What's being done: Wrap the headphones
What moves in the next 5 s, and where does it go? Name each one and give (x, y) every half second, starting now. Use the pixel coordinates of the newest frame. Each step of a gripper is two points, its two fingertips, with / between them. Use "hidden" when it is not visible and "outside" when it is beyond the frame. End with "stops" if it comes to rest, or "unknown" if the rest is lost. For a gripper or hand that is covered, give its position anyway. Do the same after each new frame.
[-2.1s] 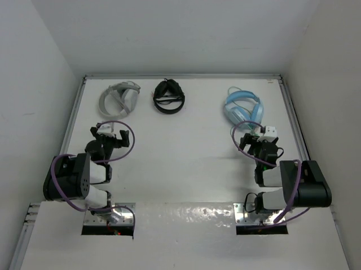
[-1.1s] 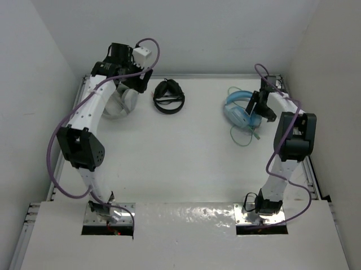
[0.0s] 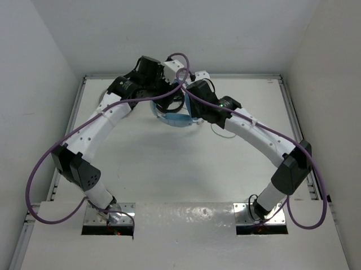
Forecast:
light blue headphones with green cable: (176, 107) (176, 109) (179, 111) (177, 109) (181, 91) (183, 73) (181, 54) (179, 64) (177, 75) (176, 89) (191, 134)
robot's left gripper: (160, 90)/(170, 100) (153, 85)/(167, 96) (158, 100)/(160, 101) (156, 91)/(157, 92) (162, 73)/(164, 74) (159, 53)/(161, 54) (148, 44)/(150, 45) (149, 41)/(151, 41) (148, 40)/(150, 40) (149, 73)/(151, 74) (177, 110)/(178, 111)
robot's right gripper: (196, 108)/(202, 107) (197, 111)/(203, 111) (200, 115)/(206, 114) (220, 93)/(236, 89) (216, 140)/(230, 133) (208, 143)/(219, 133) (211, 144)/(222, 137) (192, 128)/(206, 119) (193, 124)/(193, 124) (232, 95)/(232, 95) (234, 61)/(234, 61)

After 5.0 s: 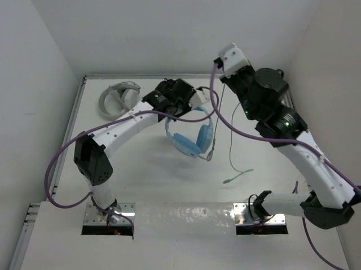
light blue headphones with green cable: (191, 133) (206, 140) (215, 121) (218, 91) (217, 82) (205, 82) (196, 83) (193, 83) (192, 98) (189, 106) (206, 124)
robot's left gripper: (175, 108)/(176, 110) (195, 120)/(196, 122) (204, 90)/(205, 92) (196, 61)/(197, 63) (189, 58)/(191, 59) (173, 70)/(175, 71) (162, 68)/(163, 69) (159, 56)/(161, 57) (159, 69)/(160, 70) (163, 87)/(164, 88) (185, 98)/(186, 99)
robot's right gripper: (236, 61)/(236, 61) (246, 58)/(246, 58) (209, 91)/(222, 87) (202, 120)/(212, 116) (203, 121)/(203, 121) (234, 115)/(234, 115) (252, 122)/(252, 122) (252, 131)/(252, 131) (253, 110)/(253, 110) (266, 44)/(266, 44) (245, 20)/(245, 20)

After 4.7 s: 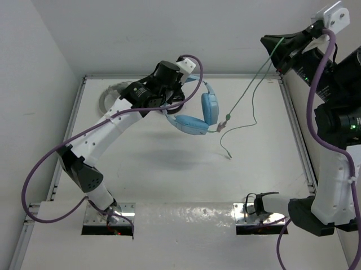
light blue headphones with green cable: (192, 107) (214, 133) (231, 127) (237, 109) (234, 95) (221, 102) (207, 119) (207, 120) (208, 111) (201, 90) (195, 59)
robot's left gripper: (167, 88)/(168, 89) (198, 108)/(199, 110) (223, 105)/(223, 106) (217, 72)/(218, 73) (208, 63)/(209, 65) (197, 73)/(199, 75) (185, 88)/(187, 89) (184, 112)/(184, 114) (187, 82)/(189, 83) (163, 74)/(165, 75) (157, 57)/(159, 57)
robot's right gripper: (263, 34)/(263, 34) (234, 28)/(234, 28) (223, 50)/(224, 49) (200, 94)/(206, 93) (185, 108)/(190, 108) (199, 117)/(199, 117) (242, 111)/(242, 111) (251, 113)/(251, 113) (209, 110)/(221, 108) (239, 104)/(250, 108) (216, 129)/(228, 128)

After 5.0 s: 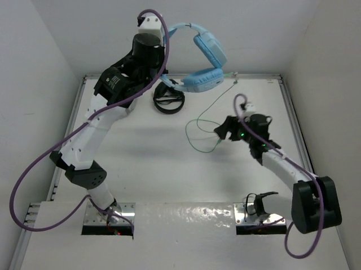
light blue headphones with green cable: (195, 60) (194, 56) (195, 55) (198, 73) (204, 113) (210, 132) (214, 134) (216, 125) (221, 112) (225, 96) (221, 67)
robot's left gripper: (157, 57)/(159, 57) (156, 53)/(157, 53) (155, 51)/(157, 51) (159, 52)/(161, 53) (183, 93)/(184, 94) (192, 108)/(193, 109) (203, 105)/(204, 107) (196, 100)/(197, 102) (199, 78)/(200, 80) (204, 71)/(205, 72) (185, 48)/(187, 48)
robot's right gripper: (216, 129)/(228, 128) (198, 129)/(213, 122) (200, 129)/(208, 123) (181, 137)/(181, 137) (199, 88)/(199, 88) (237, 79)/(237, 79) (245, 86)/(245, 86) (257, 80)/(257, 80) (215, 96)/(226, 92) (198, 99)/(207, 98) (196, 110)/(196, 110)

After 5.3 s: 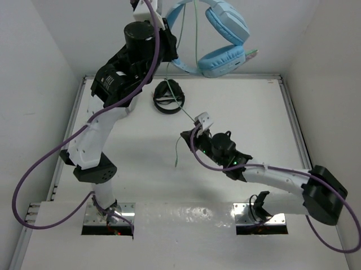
light blue headphones with green cable: (209, 38) (197, 30) (196, 70) (192, 108) (185, 117) (187, 117) (205, 107) (216, 97) (217, 86) (214, 65) (207, 61)
robot's left gripper: (169, 37)/(171, 37) (154, 28)/(156, 28) (164, 57)/(166, 58) (170, 80)/(172, 81) (165, 90)/(166, 91) (165, 94)/(166, 96) (184, 86)/(185, 87) (192, 78)/(194, 79) (190, 73)/(192, 73) (187, 68)/(189, 68) (178, 67)/(180, 66)
robot's right gripper: (183, 132)/(183, 132) (192, 145)/(192, 145) (191, 125)/(191, 125) (237, 95)/(237, 95) (248, 75)/(248, 75) (244, 78)/(244, 78) (201, 96)/(202, 96) (191, 103)/(193, 102) (199, 106)/(200, 106) (195, 122)/(196, 122) (169, 120)/(170, 119)

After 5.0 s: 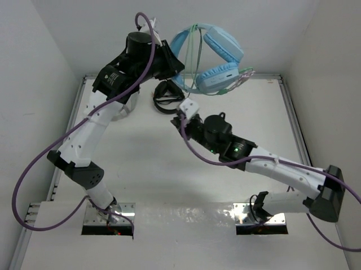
light blue headphones with green cable: (208, 60) (190, 102) (175, 139) (174, 144) (173, 148) (171, 151) (175, 143) (171, 138) (158, 149) (153, 160) (153, 171)
robot's left gripper: (179, 66)/(181, 65) (157, 95)/(158, 96) (160, 115)/(162, 116) (162, 124)/(163, 125) (154, 131)/(155, 132) (153, 132)/(154, 133) (158, 125)/(159, 126) (155, 115)/(156, 116) (129, 135)/(130, 135) (144, 143)/(145, 144) (145, 145)/(153, 155)
robot's right gripper: (172, 119)/(173, 118) (168, 125)/(168, 125) (174, 132)/(175, 132) (179, 135)/(182, 133) (178, 140)/(193, 129) (195, 133)/(213, 124) (201, 128)/(220, 120) (206, 119)/(226, 111) (197, 123)/(215, 114) (195, 128)/(213, 118) (195, 128)/(213, 120)

